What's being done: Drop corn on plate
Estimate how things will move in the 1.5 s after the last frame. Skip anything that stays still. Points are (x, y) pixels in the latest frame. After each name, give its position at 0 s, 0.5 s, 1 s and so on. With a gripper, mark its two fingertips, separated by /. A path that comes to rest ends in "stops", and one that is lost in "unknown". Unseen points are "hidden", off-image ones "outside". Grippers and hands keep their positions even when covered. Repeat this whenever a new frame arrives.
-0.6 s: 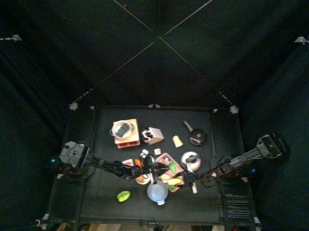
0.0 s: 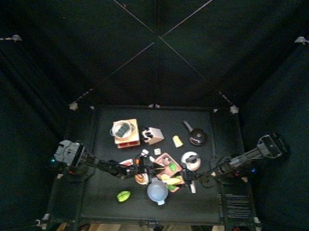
yellow toy corn: (173, 181) (171, 177) (181, 165) (181, 169)
robot's left gripper: (162, 165)/(163, 172) (156, 167)/(156, 174) (148, 157)/(149, 165) (143, 158)/(143, 165)
robot's right gripper: (173, 187)/(171, 177) (170, 180)/(171, 171) (177, 170)/(182, 164) (177, 174)/(182, 168)

